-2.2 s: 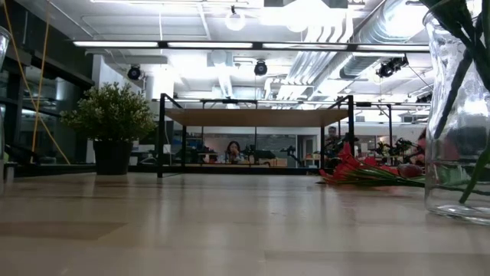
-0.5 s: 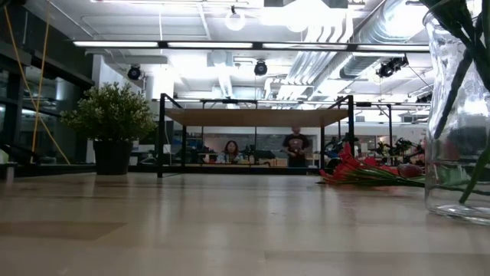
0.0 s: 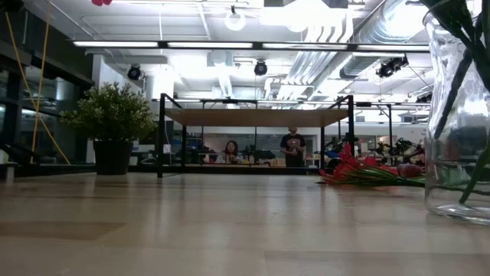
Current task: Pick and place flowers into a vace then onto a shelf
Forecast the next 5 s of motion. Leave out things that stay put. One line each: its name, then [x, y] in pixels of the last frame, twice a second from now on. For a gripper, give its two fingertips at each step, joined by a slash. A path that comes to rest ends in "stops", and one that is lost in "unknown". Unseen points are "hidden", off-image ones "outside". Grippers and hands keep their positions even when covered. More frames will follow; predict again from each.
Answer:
red flower sprig with green leaves: [101, 2] [104, 2] [103, 3] [108, 4] [102, 3] [40, 2] hidden [64, 5] [63, 5] [60, 5] [59, 5]

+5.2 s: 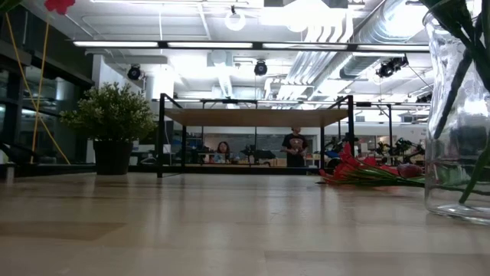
right gripper: outside outside outside outside outside outside outside outside outside [366, 26]/[373, 28] [404, 43]/[422, 41]

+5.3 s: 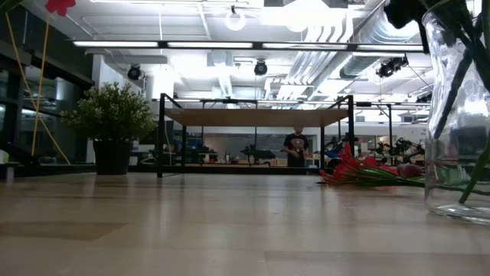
right gripper: [426, 54]/[452, 49] [427, 89]/[455, 86] [430, 107]/[453, 107] [427, 123]/[448, 124] [420, 138]/[443, 136] [419, 149]/[442, 147] [419, 160]/[442, 159] [418, 168]/[442, 167] [415, 174]/[439, 172] [414, 179]/[437, 178] [416, 179]/[438, 178]

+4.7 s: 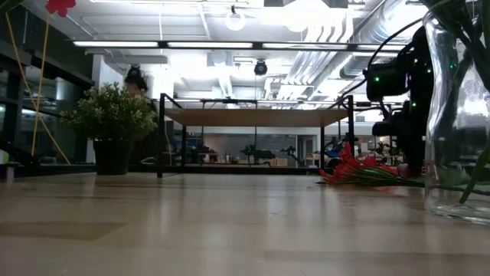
dark red rose with green stem: [427, 175] [427, 175] [427, 175] [429, 175] [429, 175] [416, 126] [403, 78] [395, 49] hidden hidden hidden
right gripper: [414, 179]/[437, 178] [416, 179]/[438, 179] [421, 180]/[433, 179] [423, 180]/[429, 180] [423, 179]/[428, 179] [406, 129]/[411, 128] [389, 79]/[394, 77] [379, 48]/[384, 47] outside outside outside

